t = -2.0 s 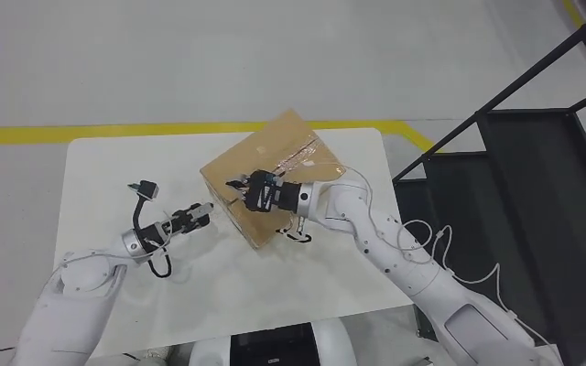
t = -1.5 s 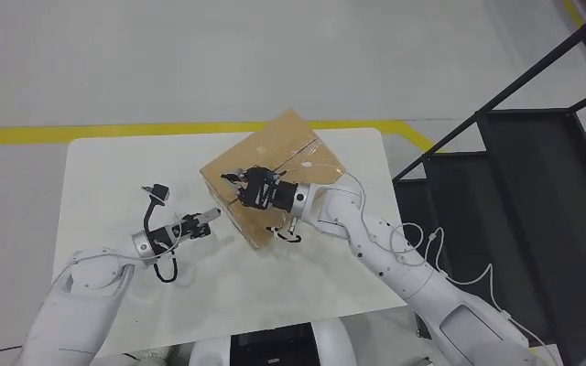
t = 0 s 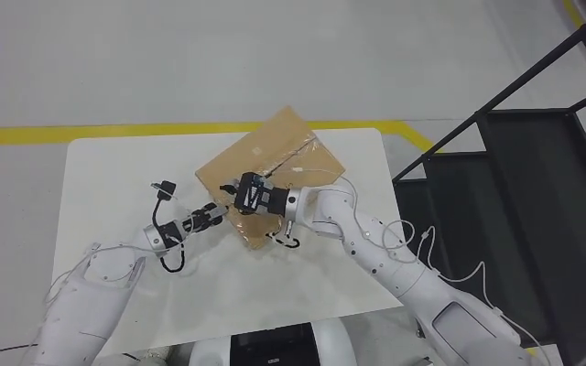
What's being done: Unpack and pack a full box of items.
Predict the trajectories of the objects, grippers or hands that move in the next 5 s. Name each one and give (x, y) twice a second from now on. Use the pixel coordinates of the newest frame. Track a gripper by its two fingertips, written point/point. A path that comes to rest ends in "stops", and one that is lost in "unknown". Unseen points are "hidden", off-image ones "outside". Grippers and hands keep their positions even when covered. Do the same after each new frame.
robot's left gripper: (219, 211)/(226, 208) (199, 193)/(197, 193) (182, 197)/(178, 195) (174, 201)/(169, 197) (199, 211)/(196, 211) (210, 203)/(212, 205) (226, 204)/(235, 196) (232, 199)/(238, 186) (234, 201)/(237, 196) (239, 185)/(239, 185) (239, 182)/(239, 182)
robot's right gripper: (219, 191)/(219, 190) (228, 190)/(228, 189) (226, 186)/(226, 185) (216, 217)/(230, 170) (234, 198)/(253, 145) (265, 184)/(290, 130) (283, 182)/(312, 127) (296, 181)/(330, 126) (299, 180)/(333, 126) (295, 200)/(320, 145) (283, 207)/(305, 156)

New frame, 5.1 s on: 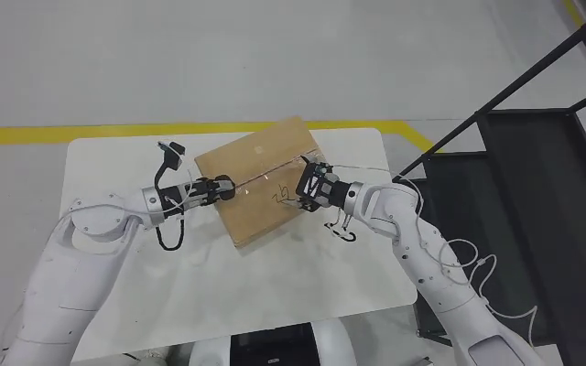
robot's left gripper: (235, 184)/(236, 184) (227, 195)/(240, 174) (224, 200)/(238, 178) (234, 200)/(248, 177) (240, 180)/(249, 165) (195, 184)/(195, 164) (170, 197)/(165, 176) (167, 197)/(161, 176) (176, 203)/(170, 182) (208, 200)/(211, 179) (222, 198)/(226, 186)
robot's right gripper: (282, 206)/(304, 155) (281, 205)/(303, 153) (280, 208)/(301, 156) (279, 206)/(301, 154) (274, 213)/(293, 159) (244, 236)/(247, 174) (233, 217)/(237, 162) (231, 185)/(231, 182) (236, 168)/(236, 167) (246, 143)/(246, 142) (229, 153)/(230, 153)

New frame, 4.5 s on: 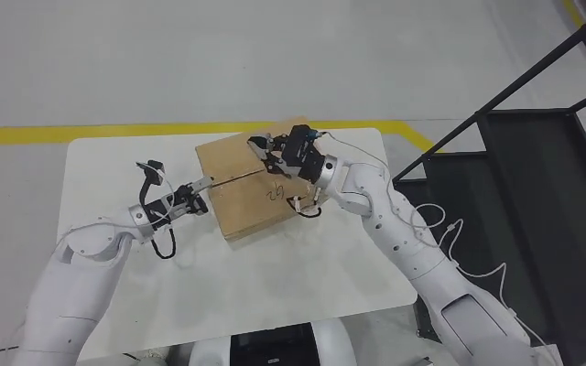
robot's left gripper: (208, 200)/(211, 179) (222, 198)/(226, 186) (192, 186)/(189, 177) (170, 198)/(159, 180) (166, 204)/(153, 186) (172, 206)/(159, 188) (178, 208)/(167, 190) (178, 205)/(167, 187) (176, 206)/(165, 189) (172, 206)/(160, 189) (165, 207)/(151, 190)
robot's right gripper: (246, 143)/(246, 142) (229, 153)/(230, 153) (217, 170)/(217, 170) (213, 178)/(214, 178) (211, 180)/(212, 180) (200, 206)/(216, 156) (228, 202)/(245, 156) (225, 199)/(241, 159) (223, 201)/(240, 166) (206, 212)/(222, 176) (192, 215)/(208, 178)

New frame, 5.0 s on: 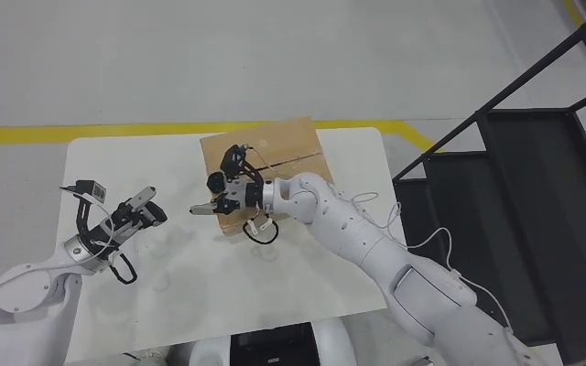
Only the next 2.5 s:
robot's left gripper: (165, 207)/(151, 190) (166, 206)/(152, 190) (169, 207)/(155, 190) (169, 208)/(155, 190) (166, 207)/(151, 190) (139, 197)/(102, 185)
robot's right gripper: (192, 215)/(208, 178) (218, 185)/(234, 145) (244, 188)/(262, 158) (273, 184)/(291, 157) (300, 170)/(320, 135) (340, 176)/(371, 152)

